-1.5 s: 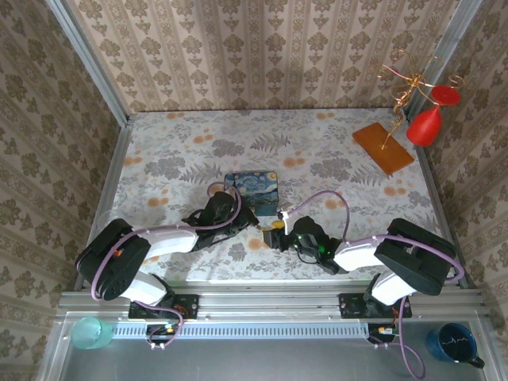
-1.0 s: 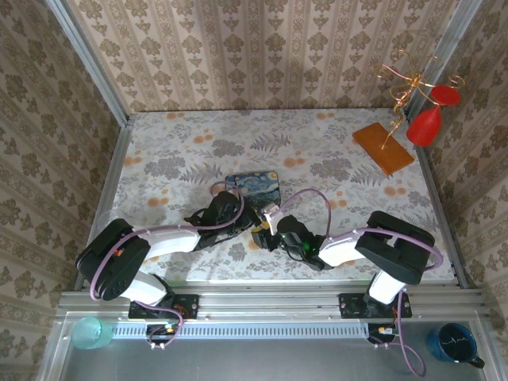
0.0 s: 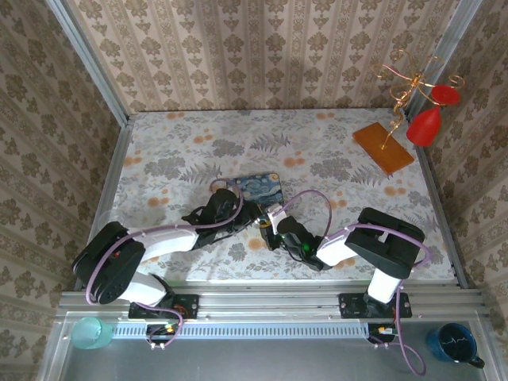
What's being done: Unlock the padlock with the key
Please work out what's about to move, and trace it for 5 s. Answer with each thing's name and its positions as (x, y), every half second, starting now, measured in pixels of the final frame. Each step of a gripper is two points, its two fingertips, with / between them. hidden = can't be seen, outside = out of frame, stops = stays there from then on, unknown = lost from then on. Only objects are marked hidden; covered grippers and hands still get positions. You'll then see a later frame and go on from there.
small black padlock: (260, 221) (262, 221) (263, 222) (262, 223) (261, 225) (261, 223) (259, 222) (256, 223) (259, 224) (264, 225) (270, 223)
robot's left gripper: (254, 216)/(260, 211) (246, 216)/(255, 211) (226, 202)/(238, 197) (227, 198)/(242, 195) (226, 202)/(240, 199) (226, 204)/(239, 200) (226, 204)/(240, 200) (227, 204)/(240, 200) (228, 204)/(241, 200) (231, 205)/(243, 202) (237, 208)/(249, 205)

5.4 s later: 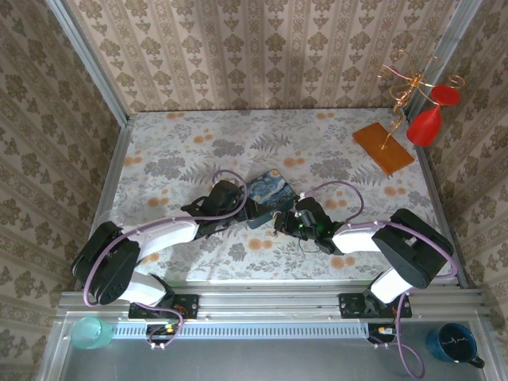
blue Starry Night tin box: (264, 198) (265, 198) (264, 197) (264, 197) (264, 196) (264, 196) (260, 189) (256, 182) (252, 175) stops
small black padlock: (278, 221) (279, 218) (279, 214) (286, 214) (293, 218) (299, 223) (290, 226) (280, 229) (271, 233) (272, 234) (273, 236)
small silver key: (275, 233) (275, 229) (275, 224) (281, 223) (289, 229) (298, 235) (290, 238) (283, 241) (275, 244) stops
robot's left gripper: (241, 211)/(253, 208) (242, 211)/(254, 208) (243, 211)/(254, 208) (243, 210)/(255, 208) (233, 212)/(249, 211) (243, 219)/(263, 225) (238, 214)/(259, 219) (227, 192)/(247, 193) (207, 212)/(229, 212) (184, 213)/(207, 208) (185, 215)/(209, 210)
robot's right gripper: (276, 220)/(279, 221) (277, 217)/(279, 218) (277, 213)/(279, 214) (284, 212)/(286, 213) (291, 214)/(293, 215) (298, 223)/(300, 223) (295, 226)/(298, 226) (284, 233)/(287, 232) (271, 234)/(274, 234) (270, 234)/(274, 233) (273, 234)/(281, 232)

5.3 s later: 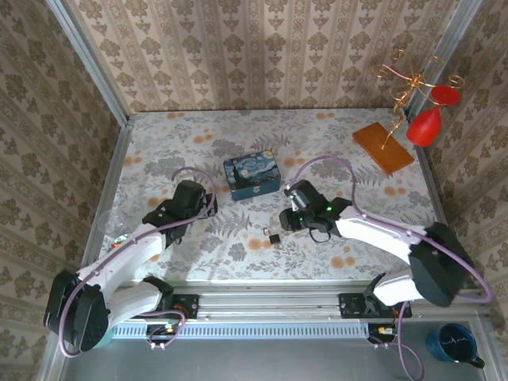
robot's left gripper: (180, 203)/(208, 199) (163, 179)/(193, 178) (158, 182)/(184, 184) (143, 177)/(172, 175) (147, 184)/(174, 182) stops
robot's right gripper: (284, 220)/(294, 217) (325, 192)/(348, 190) (342, 181)/(366, 181) stops

